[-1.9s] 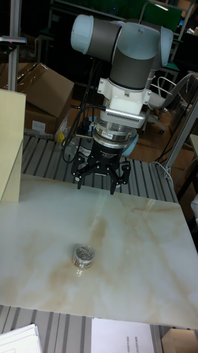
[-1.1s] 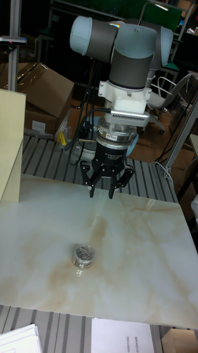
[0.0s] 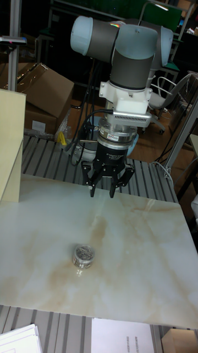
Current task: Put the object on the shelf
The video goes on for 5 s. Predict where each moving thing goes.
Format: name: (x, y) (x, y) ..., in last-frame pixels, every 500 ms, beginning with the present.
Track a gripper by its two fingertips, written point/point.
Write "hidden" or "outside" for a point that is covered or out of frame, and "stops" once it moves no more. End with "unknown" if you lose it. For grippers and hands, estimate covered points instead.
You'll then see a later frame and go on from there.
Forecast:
clear jar of paper clips: (84, 256) (84, 256) (84, 256) (84, 256) (84, 256) (84, 256) (84, 256) (84, 256) (83, 255) (83, 253) (82, 252)
black two-finger gripper: (92, 197)/(112, 197) (85, 199)/(105, 200) (81, 205)/(102, 207) (77, 220)/(101, 222) (76, 235)/(100, 237) (74, 243)/(100, 244) (71, 246)/(99, 248) (68, 248)/(98, 251) (68, 250)/(98, 252) (68, 252)/(97, 253) (68, 254)/(97, 255)

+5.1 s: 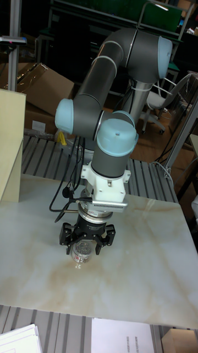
clear jar of paper clips: (82, 252) (82, 252) (82, 252) (83, 243) (85, 230) (83, 218) (78, 203) (75, 188) (71, 169) (65, 155) (55, 149)
black two-finger gripper: (68, 254)/(97, 255) (70, 255)/(96, 255) (72, 255)/(94, 256) (73, 247)/(95, 247) (74, 233)/(96, 232) (72, 222)/(95, 221) (68, 207)/(91, 207) (64, 191)/(88, 191) (59, 172)/(85, 172) (53, 157)/(80, 158) (43, 151)/(70, 152)

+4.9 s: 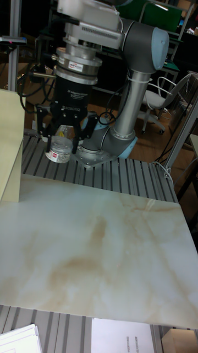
clear jar of paper clips: (59, 150) (39, 145) (29, 141) (21, 139) (14, 138) (7, 137) (2, 141) (0, 145) (1, 148) (2, 150) (2, 150)
black two-finger gripper: (48, 152)/(74, 153) (27, 148)/(54, 149) (17, 143)/(44, 145) (11, 141)/(37, 142) (6, 139)/(30, 141) (1, 138)/(22, 139) (0, 142)/(17, 143) (0, 144)/(16, 145) (0, 138)/(27, 139) (9, 133)/(37, 135) (51, 129)/(60, 130)

